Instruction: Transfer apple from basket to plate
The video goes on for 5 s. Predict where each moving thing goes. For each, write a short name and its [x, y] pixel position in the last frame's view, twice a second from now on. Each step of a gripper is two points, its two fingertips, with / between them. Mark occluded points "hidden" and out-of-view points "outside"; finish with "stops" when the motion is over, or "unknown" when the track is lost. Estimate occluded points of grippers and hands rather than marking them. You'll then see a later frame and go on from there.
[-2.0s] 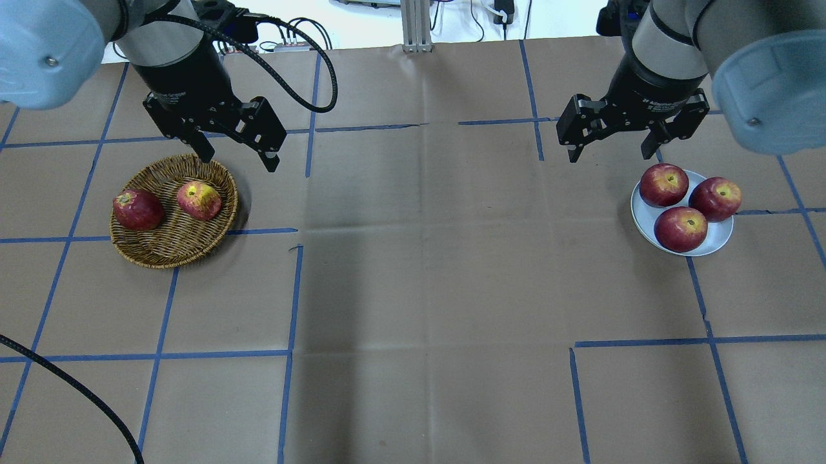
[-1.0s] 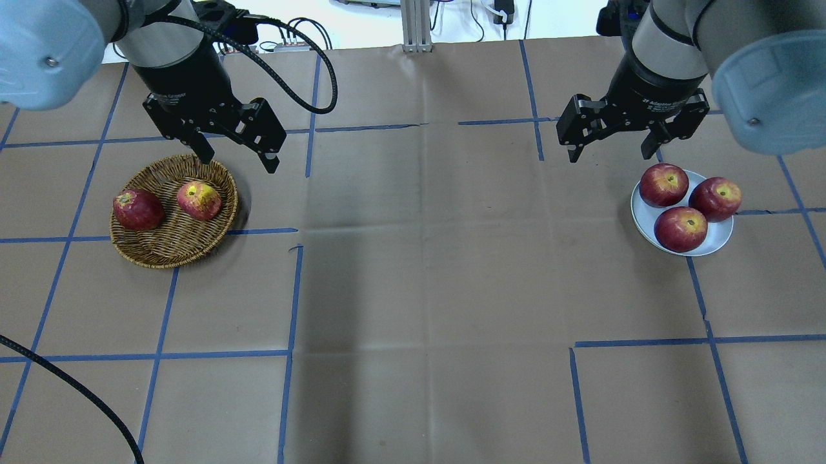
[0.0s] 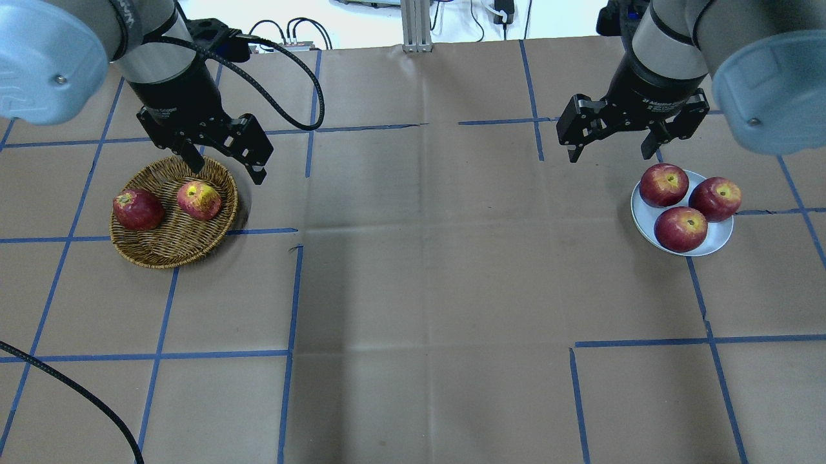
red-yellow apple: [199, 200] [199, 200] [199, 200] [199, 200] [203, 199] [270, 189] [371, 191] [423, 209] stops
robot's left gripper: [202, 169]/[259, 179] [159, 173]/[201, 190] [161, 182]/[197, 197] [175, 193]/[209, 207] [192, 194]/[216, 204] [237, 179]/[260, 185] [360, 189]/[386, 190] [410, 208]/[434, 209] [398, 200]/[441, 201] [330, 155]/[383, 156] [203, 136]/[267, 139]
robot's right gripper: [574, 156]/[641, 154] [574, 156]/[642, 154] [574, 156]/[641, 154] [573, 156]/[641, 154] [574, 156]/[641, 154] [574, 156]/[641, 154] [574, 156]/[641, 154] [574, 156]/[641, 154] [574, 156]/[641, 154] [573, 156]/[640, 153] [549, 148]/[615, 148]

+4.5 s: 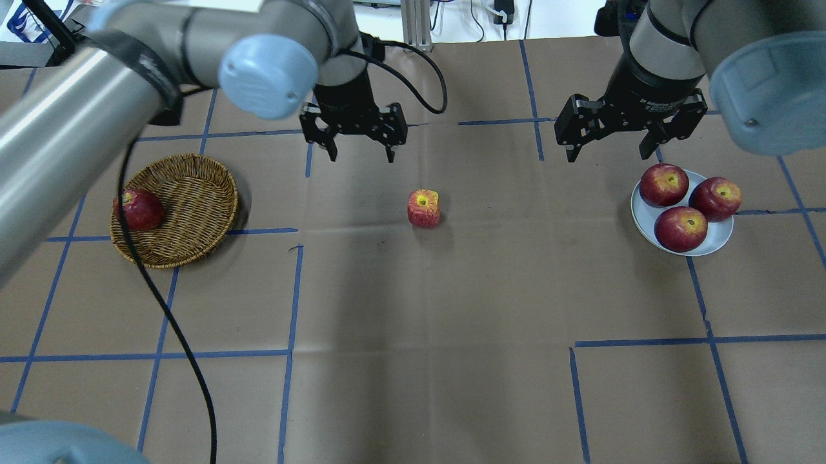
red-yellow apple: [423, 209] [423, 209] [423, 209] [423, 209] [423, 209] [421, 210] [427, 195] [536, 157] [671, 145] [737, 172] [720, 185]
robot's left gripper: [337, 158]/[389, 159] [209, 136]/[273, 139] [179, 146]/[241, 152] stops
robot's right gripper: [573, 156]/[640, 153] [552, 148]/[618, 149] [463, 161]/[520, 163] [408, 187]/[456, 191] [406, 202]/[450, 206] [402, 210]/[443, 213] [414, 197]/[441, 199] [507, 156]/[537, 157] [657, 146]/[689, 144] [712, 175]/[743, 173] [698, 192]/[727, 190]

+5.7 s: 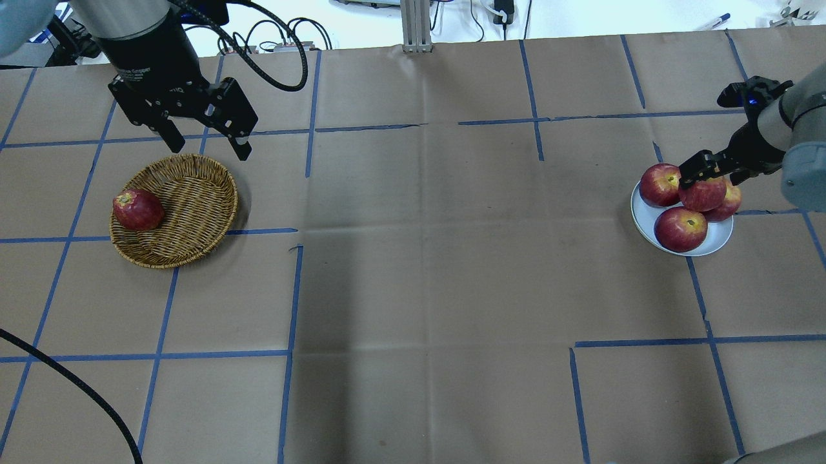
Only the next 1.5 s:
robot's right gripper: [686, 182]/[731, 179] [688, 130]/[744, 124] [645, 124]/[712, 124] [586, 145]/[655, 145]

